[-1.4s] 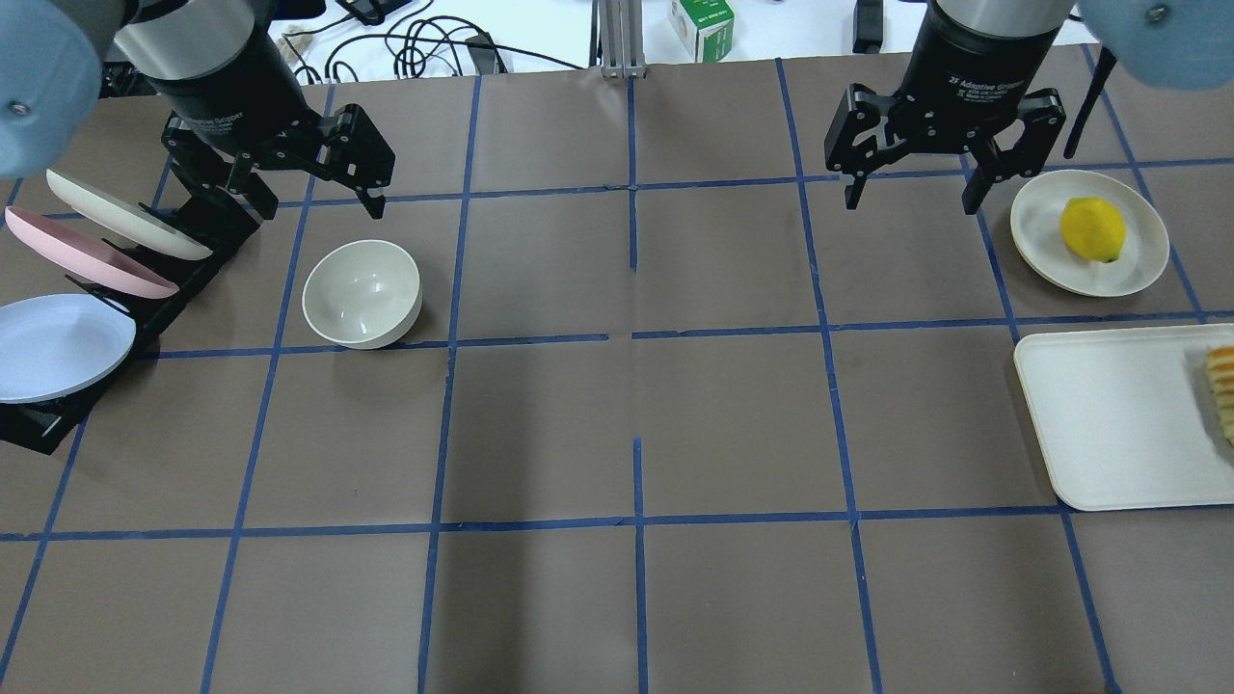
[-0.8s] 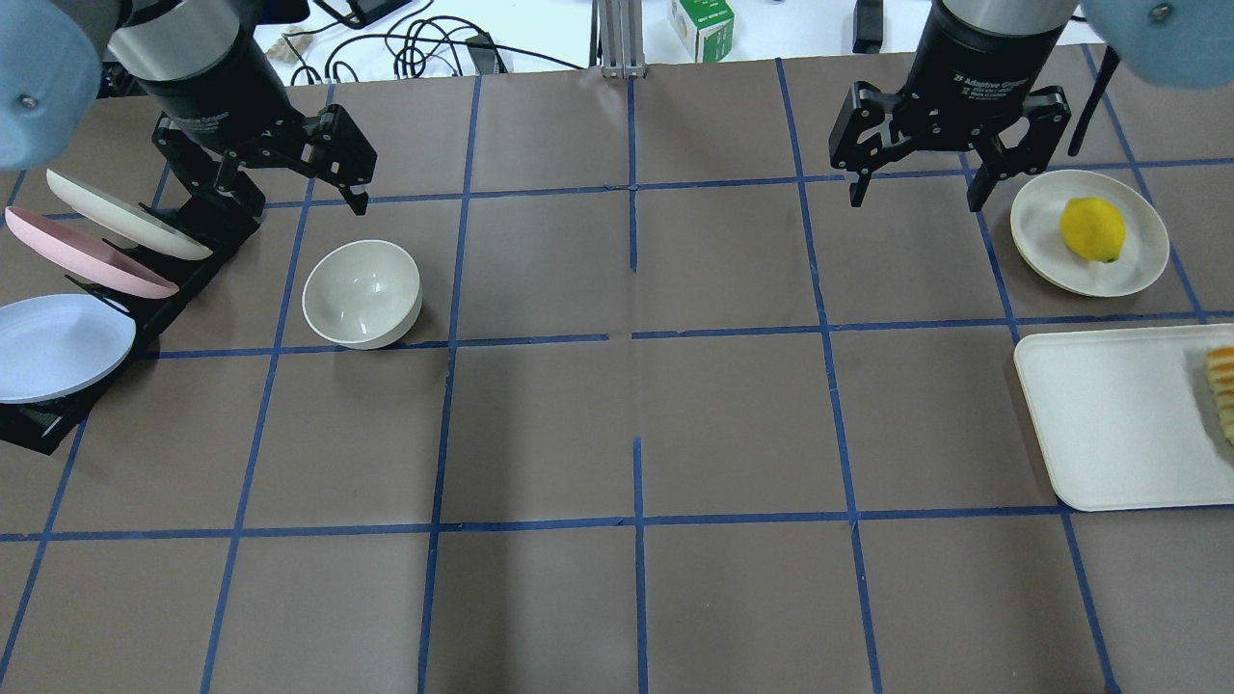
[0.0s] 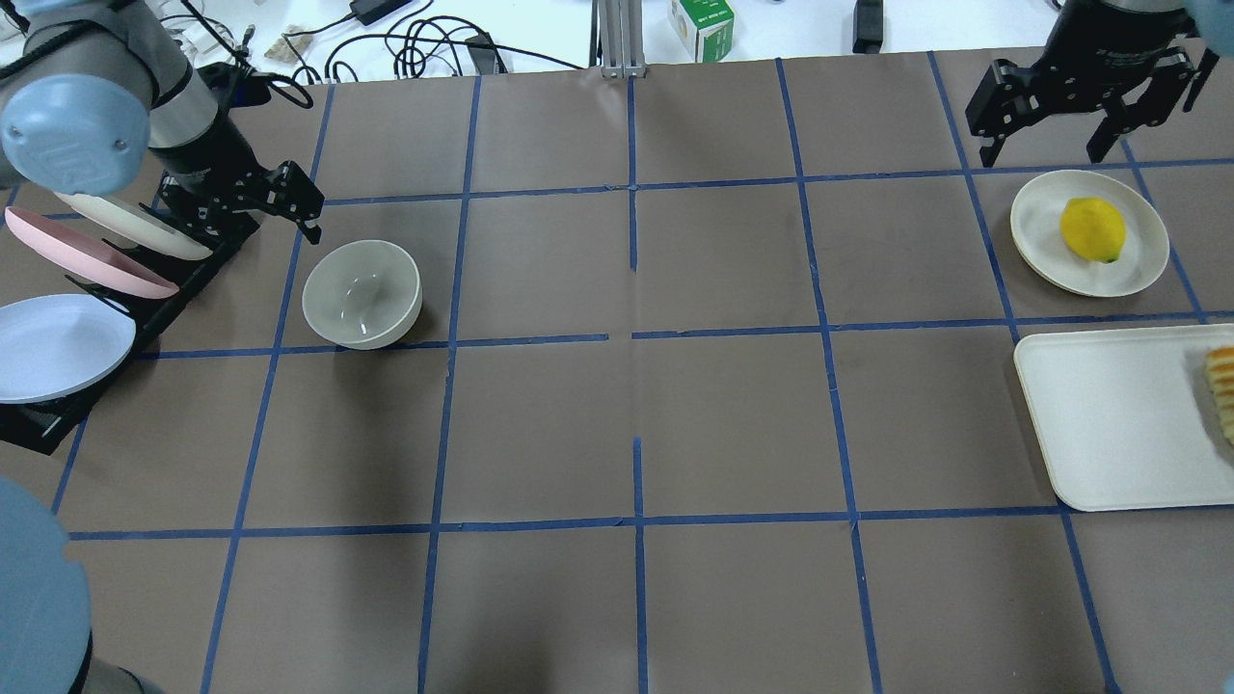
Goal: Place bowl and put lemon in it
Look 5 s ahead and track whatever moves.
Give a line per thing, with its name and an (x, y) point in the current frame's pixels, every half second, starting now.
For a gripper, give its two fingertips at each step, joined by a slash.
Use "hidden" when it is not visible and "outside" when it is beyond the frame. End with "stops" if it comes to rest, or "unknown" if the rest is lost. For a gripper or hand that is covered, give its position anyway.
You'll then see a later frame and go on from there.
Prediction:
white bowl: (363, 293) (363, 293) (364, 293) (368, 293) (404, 270) (474, 279) (551, 294) (623, 308) stops
yellow lemon: (1093, 229) (1093, 229) (1093, 229) (1093, 229) (1093, 229) (1096, 218) (1098, 204) (1094, 191) (964, 200) (835, 209) (706, 218)
robot's left gripper: (244, 245)/(315, 239) (272, 301)/(335, 291) (300, 309)/(356, 298) (326, 307)/(340, 304) (355, 287)/(355, 287) (503, 275)/(503, 275) (570, 307)/(570, 307) (576, 320)/(576, 320) (529, 266)/(583, 262) (385, 242)/(463, 241) (290, 229)/(384, 230)
robot's right gripper: (990, 160)/(1089, 155) (1076, 171)/(1159, 157) (1101, 195)/(1174, 179) (1083, 216)/(1147, 198) (1068, 227)/(1129, 211) (1070, 233)/(1117, 221) (1087, 222)/(1129, 212) (1068, 187)/(1116, 182) (970, 162)/(1026, 162) (808, 171)/(866, 176) (680, 215)/(734, 221)

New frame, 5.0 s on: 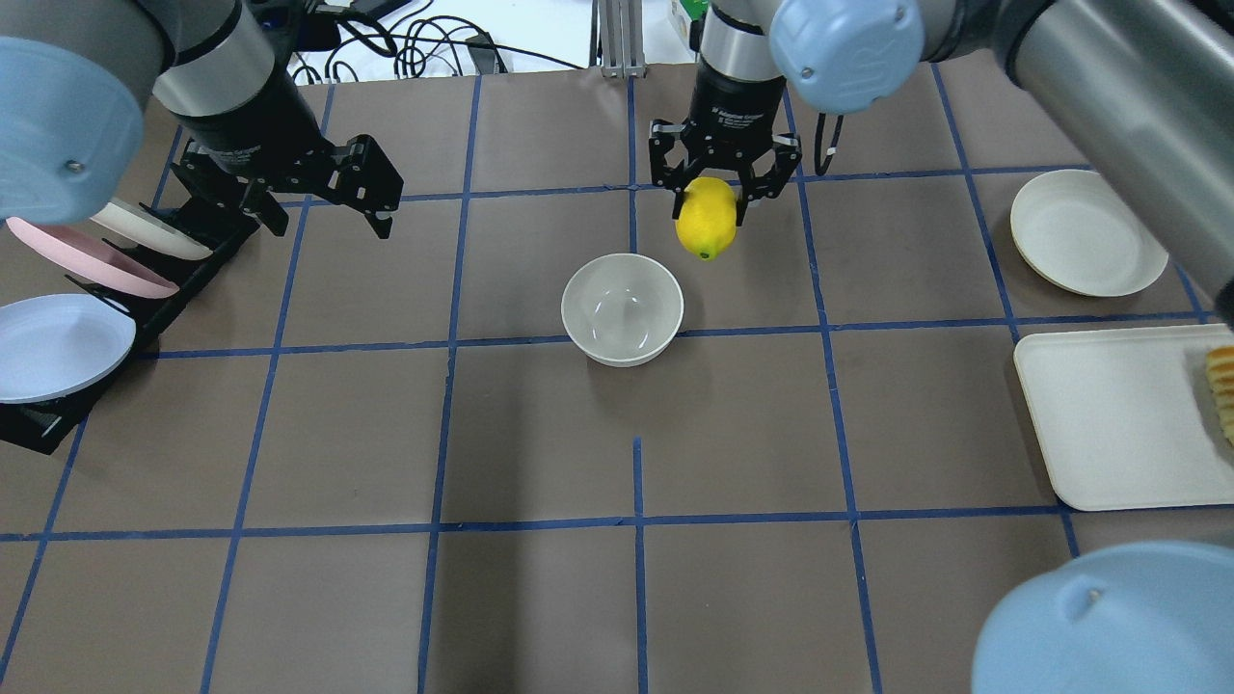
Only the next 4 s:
yellow lemon: (706, 218) (653, 243) (628, 260) (628, 287) (630, 304) (625, 313) stops
robot's left gripper: (290, 229)/(384, 230) (282, 228)/(378, 229) (273, 216)/(370, 218) (272, 218)/(370, 221) (266, 218)/(365, 219) (266, 209)/(366, 207) stops
robot's right gripper: (680, 215)/(734, 221) (618, 247)/(668, 252) (603, 257)/(650, 261) (606, 287)/(652, 291) (609, 302)/(654, 305) (603, 310)/(648, 315) (592, 301)/(659, 308) (635, 241)/(713, 252) (786, 169)/(878, 188)

